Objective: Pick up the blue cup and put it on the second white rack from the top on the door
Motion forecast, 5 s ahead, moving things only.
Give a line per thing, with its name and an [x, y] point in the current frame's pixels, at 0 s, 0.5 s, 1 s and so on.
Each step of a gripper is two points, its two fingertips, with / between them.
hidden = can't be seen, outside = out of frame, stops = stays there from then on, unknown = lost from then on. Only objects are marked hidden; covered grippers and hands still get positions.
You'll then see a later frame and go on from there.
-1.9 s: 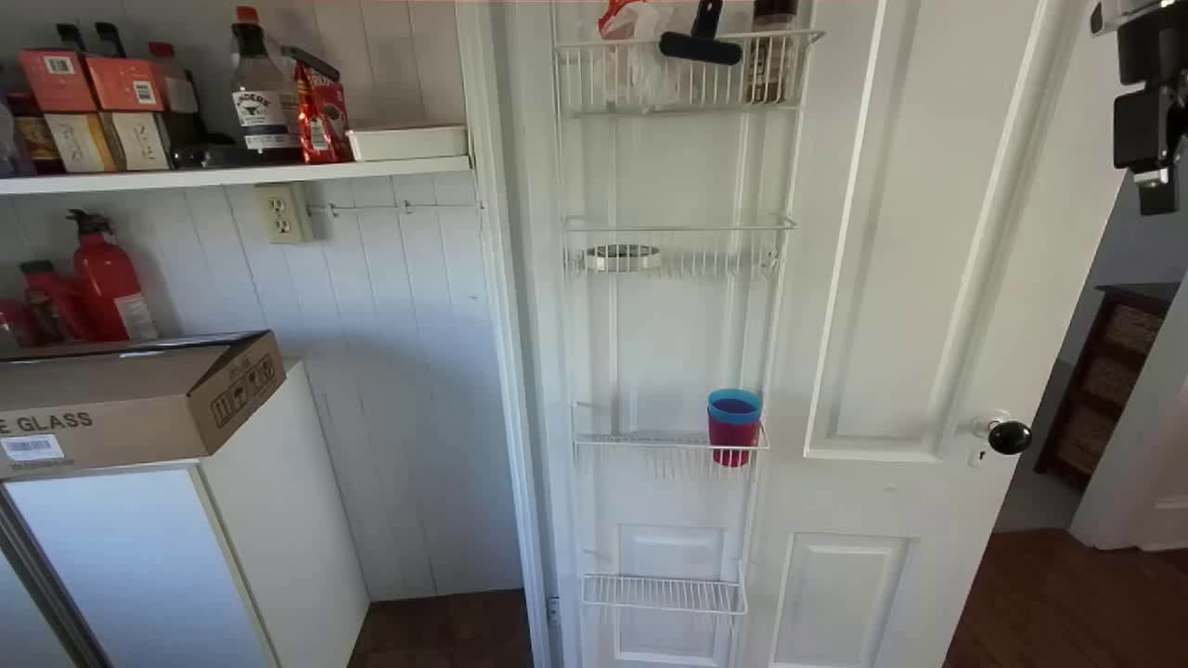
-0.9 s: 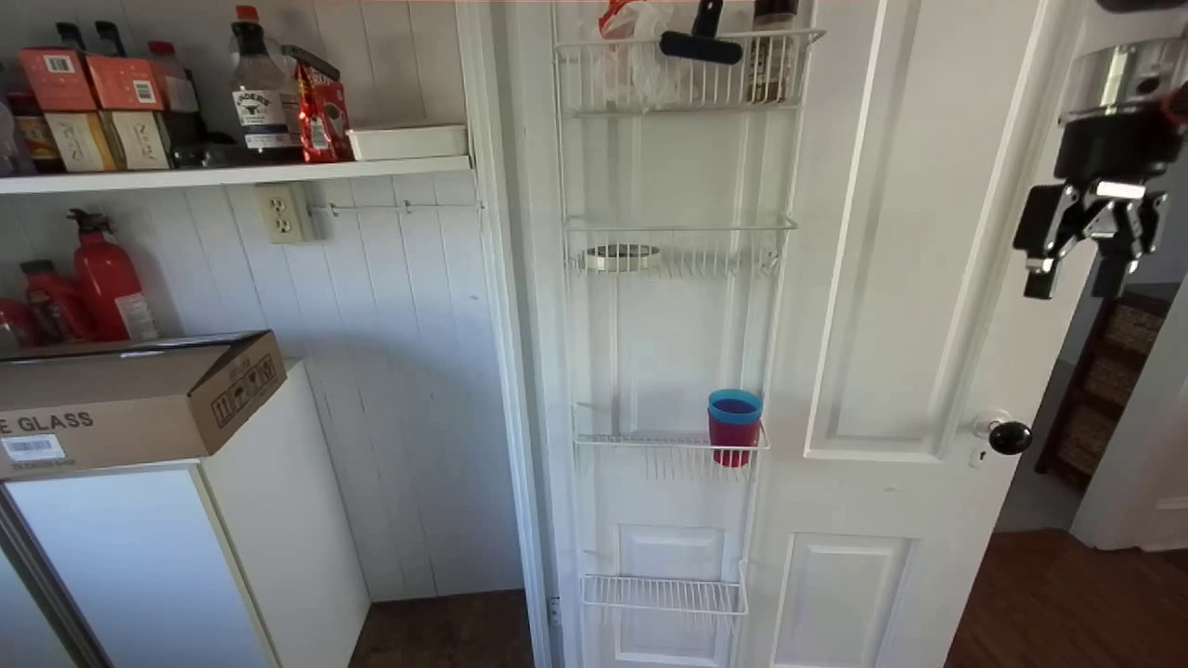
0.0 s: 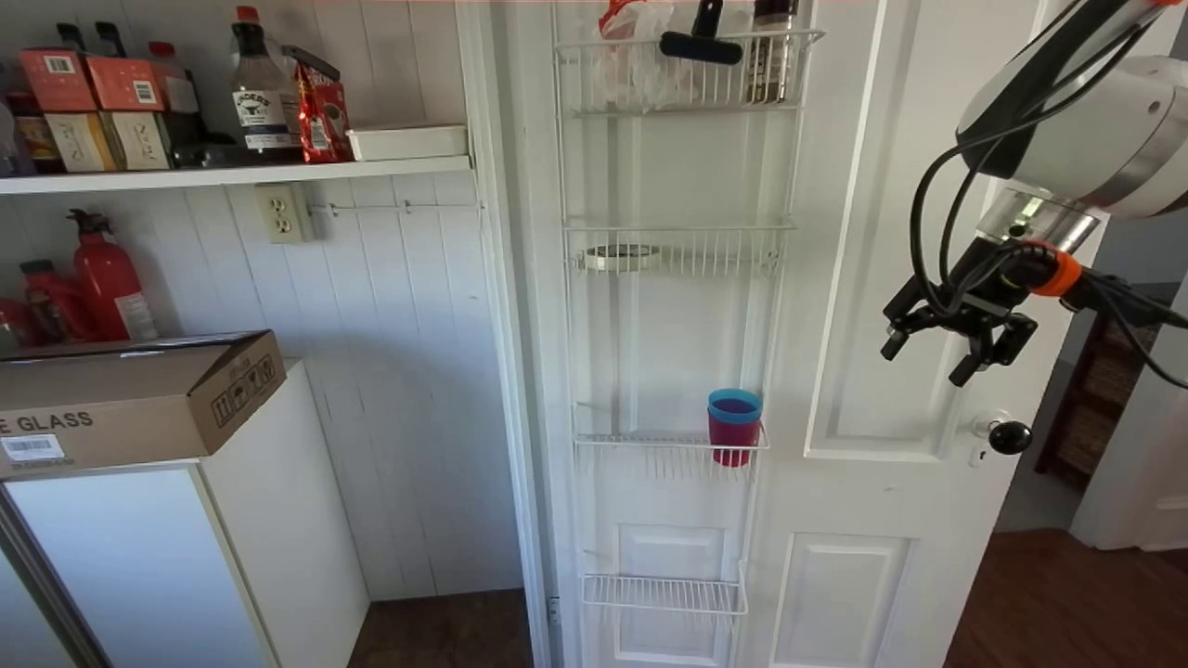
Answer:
blue plastic cup: [733, 421] [733, 421] [733, 421] [733, 421] [733, 421] [733, 421] [736, 424] [736, 417] [735, 406] [734, 395] [743, 389]
gripper: [952, 382]/[888, 358] [919, 380]/[858, 357] [842, 390]/[785, 365] [803, 395]/[755, 365] [792, 432]/[747, 400] [786, 428]/[747, 401] [774, 422]/[759, 412] [774, 414]/[772, 413] [760, 398]/[759, 397] [764, 385]/[763, 385] [777, 389]/[776, 389]

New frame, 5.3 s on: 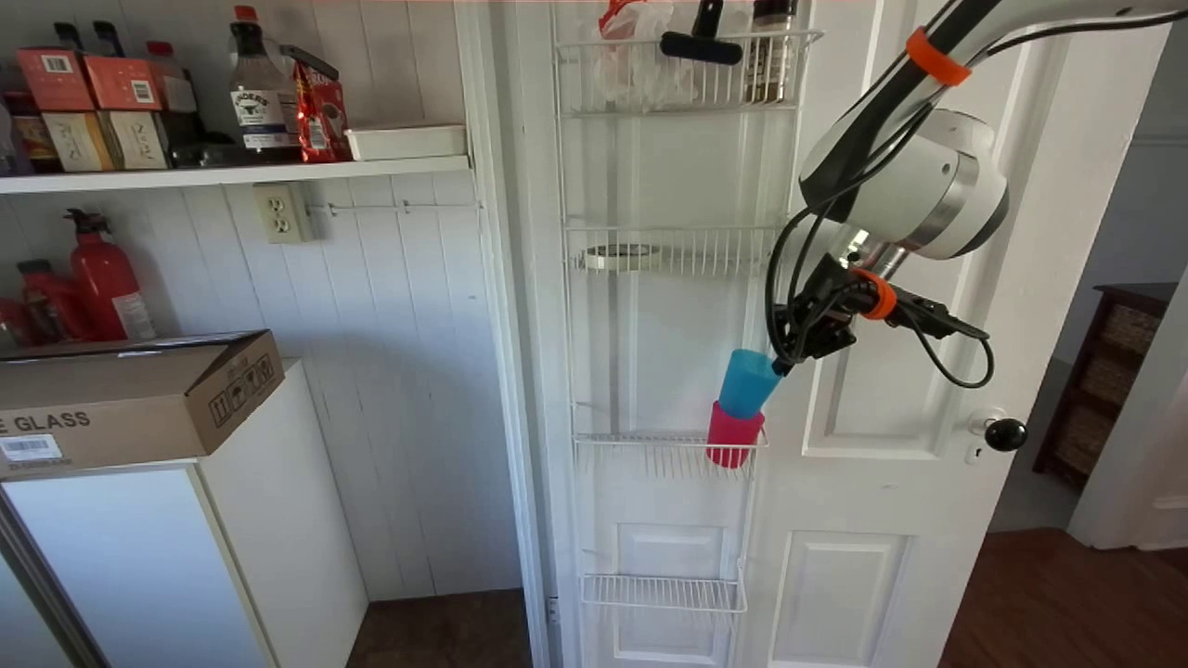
blue plastic cup: [748, 386] [757, 358] [795, 356] [835, 356] [873, 329] [890, 253] [882, 196] [844, 159] [810, 160] [789, 176] [778, 190]
gripper: [780, 372]/[778, 371] [788, 346]/[786, 345] [846, 346]/[844, 345] [868, 358]/[867, 358] [920, 315]/[919, 315] [932, 241]/[931, 240] [921, 190]/[920, 189] [882, 154]/[881, 152] [845, 161]/[844, 159] [814, 170]/[813, 168] [817, 183]/[816, 182]

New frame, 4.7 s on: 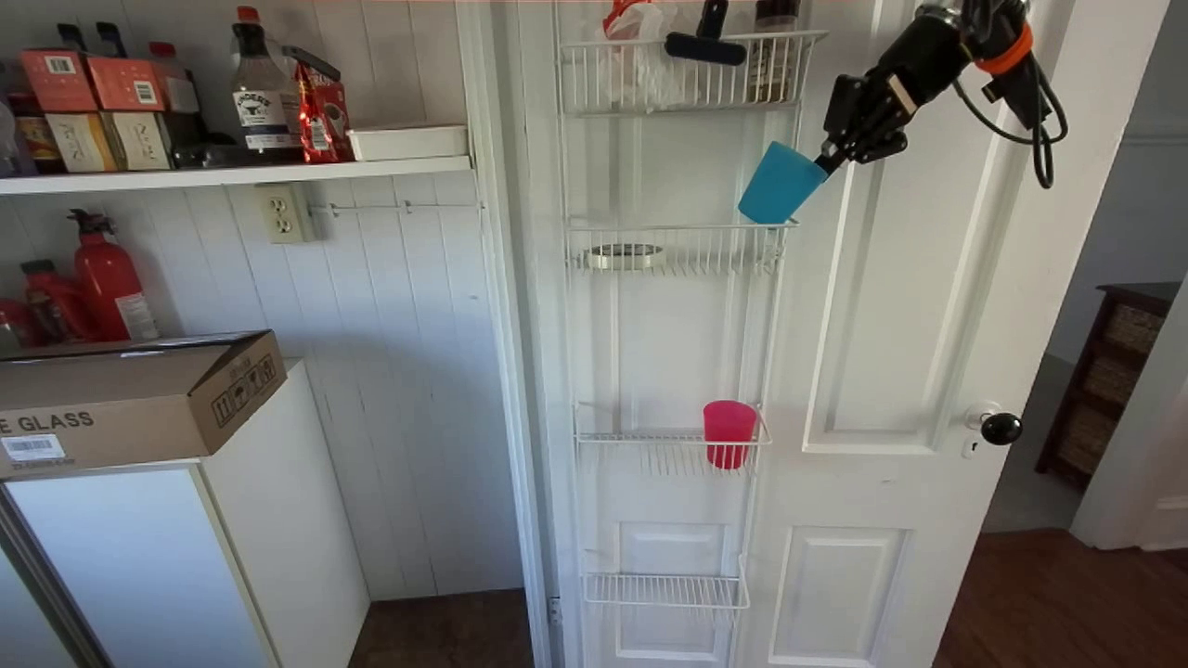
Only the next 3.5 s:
blue plastic cup: [781, 184] [775, 196] [759, 206] [757, 213] [756, 230] stops
gripper: [817, 179]/[815, 178] [811, 186]/[809, 185] [793, 197]/[792, 196] [792, 201]/[791, 200] [802, 206]/[783, 195] [822, 205]/[777, 178] [851, 182]/[805, 145] [910, 167]/[866, 121]

